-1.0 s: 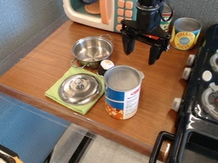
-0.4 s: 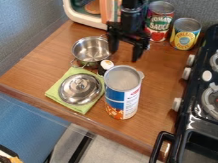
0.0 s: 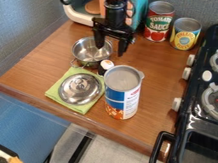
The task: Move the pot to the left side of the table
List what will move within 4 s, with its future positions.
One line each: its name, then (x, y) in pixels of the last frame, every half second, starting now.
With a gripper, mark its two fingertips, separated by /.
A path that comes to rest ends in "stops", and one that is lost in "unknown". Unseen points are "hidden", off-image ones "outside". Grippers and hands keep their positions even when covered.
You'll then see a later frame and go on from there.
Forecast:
small steel pot: (92, 52) (92, 52) (91, 50) (89, 48) (75, 42) (59, 43) (44, 47) (47, 49) (48, 50)
black robot gripper: (99, 48)/(120, 56) (100, 56)/(116, 62) (101, 54)/(111, 58) (102, 50)/(106, 52) (89, 43)/(93, 45) (73, 44)/(76, 46) (58, 47)/(62, 49) (60, 50)/(67, 51) (63, 47)/(82, 52)

